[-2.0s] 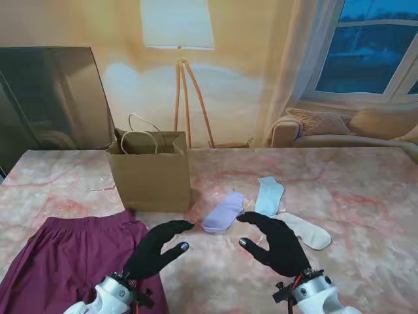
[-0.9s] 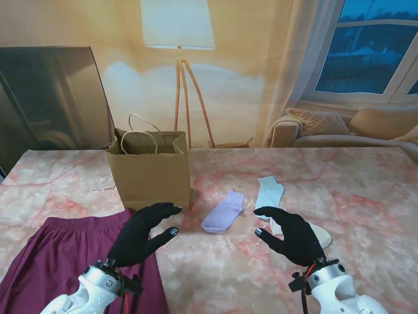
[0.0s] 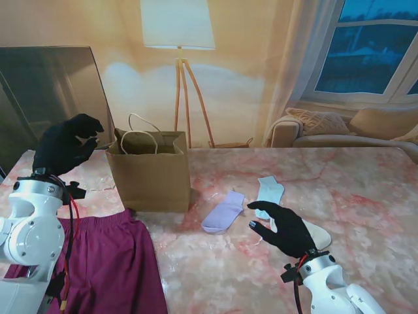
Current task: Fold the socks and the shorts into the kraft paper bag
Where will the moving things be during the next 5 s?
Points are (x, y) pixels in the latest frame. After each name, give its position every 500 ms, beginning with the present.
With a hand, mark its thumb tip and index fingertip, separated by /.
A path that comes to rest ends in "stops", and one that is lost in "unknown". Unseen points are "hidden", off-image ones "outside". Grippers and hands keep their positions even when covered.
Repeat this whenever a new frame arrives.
left robot hand: (97, 140)/(103, 130) (111, 131)/(114, 125) (129, 145)/(135, 136) (142, 159)/(151, 146) (143, 167)/(153, 144) (139, 151)/(143, 128) (129, 128)/(130, 113) (135, 130)/(137, 111) (186, 180)/(193, 158) (199, 204)/(210, 192) (203, 217)/(211, 202)
right robot hand: (250, 223)/(248, 205) (246, 221)/(243, 203) (243, 221)/(240, 204) (242, 221)/(239, 204) (242, 221)/(239, 204) (242, 221)/(239, 204) (242, 220)/(239, 203) (242, 219)/(240, 202) (246, 217)/(244, 200) (253, 216)/(251, 200) (266, 222)/(258, 210)

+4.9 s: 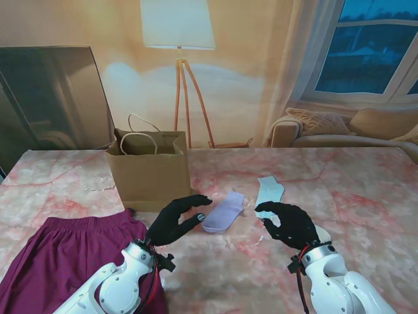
light blue sock: (268, 197) (268, 197) (268, 197) (268, 197) (268, 197) (268, 197) (268, 199) (269, 200) (270, 203) stops
left robot hand: (203, 216)/(212, 201) (201, 222)/(208, 207) (199, 221)/(206, 205) (198, 221)/(205, 204) (197, 222)/(203, 205) stops
right robot hand: (263, 220)/(255, 209) (276, 226)/(266, 214) (276, 224)/(267, 211) (275, 224)/(267, 212) (274, 224)/(267, 215) (274, 219)/(269, 216) (275, 217)/(271, 214) (278, 217)/(273, 214) (279, 218)/(274, 215) (282, 220)/(278, 216) (295, 219)/(290, 216)

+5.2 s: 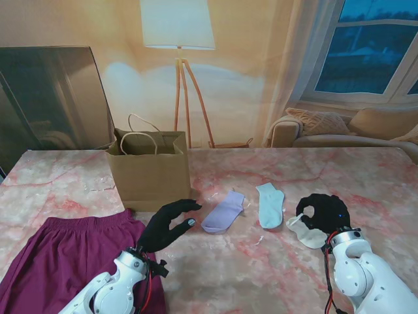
white sock: (307, 232) (310, 231) (313, 233) (311, 235) (310, 235) (310, 237) (312, 239) (304, 237) (283, 221) (264, 216) (249, 212)
left robot hand: (194, 221)/(201, 207) (193, 220)/(201, 207) (195, 222)/(202, 207) (195, 222)/(202, 207) (194, 221)/(201, 207) (193, 221)/(200, 207) (193, 221)/(200, 207) (198, 223)/(205, 207) (217, 224)/(219, 197) (234, 230)/(235, 192) (245, 233)/(247, 192)
right robot hand: (302, 218)/(297, 215) (315, 227)/(310, 224) (325, 239)/(319, 237) (316, 232)/(313, 230) (311, 223)/(303, 214) (307, 229)/(298, 217) (309, 233)/(303, 226) (302, 229)/(299, 224) (288, 219)/(286, 213) (269, 214)/(268, 208) (256, 210)/(254, 204)

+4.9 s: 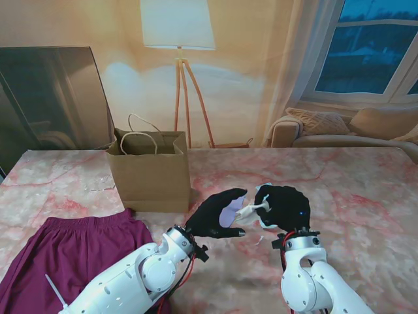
white sock: (250, 213) (243, 211) (235, 208) (212, 185) (187, 147) (138, 109) (112, 107) (127, 132) (131, 138) (133, 145) hidden
left robot hand: (244, 233)/(247, 191) (244, 227)/(246, 198) (235, 211)/(235, 200) (210, 188)/(210, 175) (184, 150)/(183, 137) (137, 113)/(133, 99) (110, 110)/(106, 96) (122, 134)/(123, 122) (127, 139)/(130, 124) (127, 140)/(132, 122) (127, 130)/(130, 114)
right robot hand: (257, 210)/(256, 204) (249, 209)/(248, 203) (246, 209)/(245, 201) (249, 205)/(248, 191) (247, 209)/(246, 196) (247, 209)/(246, 196) (245, 210)/(244, 198) stops

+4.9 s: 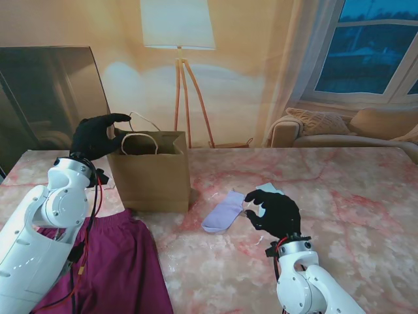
left robot hand: (127, 134)/(131, 118) (131, 116)/(130, 99) (185, 155)/(189, 133) (214, 198)/(221, 181) (218, 212)/(225, 196) (218, 218)/(226, 203) (215, 217)/(222, 203) stops
right robot hand: (246, 212)/(245, 200) (250, 209)/(249, 198) (256, 206)/(255, 196) (262, 198)/(261, 190) (263, 193)/(257, 184) (261, 193)/(255, 184) (262, 196)/(256, 184) (265, 194)/(260, 179) (269, 197)/(266, 188) (272, 194)/(268, 186) (274, 199)/(271, 191)

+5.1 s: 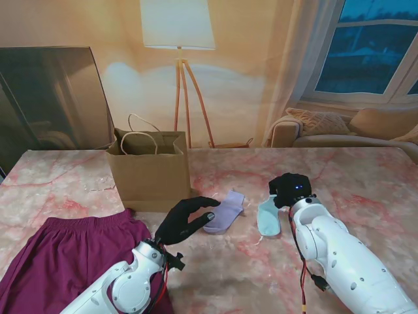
light blue sock: (270, 215) (268, 226) (266, 230) (266, 231) (267, 232) (268, 229) (266, 218) (259, 215) (250, 213) (239, 208) (226, 197)
left robot hand: (213, 215)/(220, 203) (213, 215)/(220, 203) (214, 216)/(221, 203) (215, 216)/(221, 203) (214, 215)/(221, 203) (218, 217)/(223, 201) (228, 222)/(231, 198) (240, 225)/(241, 194) (245, 222)/(243, 196) (241, 213)/(234, 196) (225, 200)/(225, 188)
right robot hand: (275, 201)/(271, 193) (263, 218)/(263, 209) (257, 227)/(262, 219) (261, 226)/(264, 217) (269, 227)/(267, 216) (271, 227)/(268, 216) (271, 216)/(271, 206) (266, 214)/(267, 205) (256, 213)/(258, 203) (247, 210)/(249, 200) (249, 205)/(250, 188)

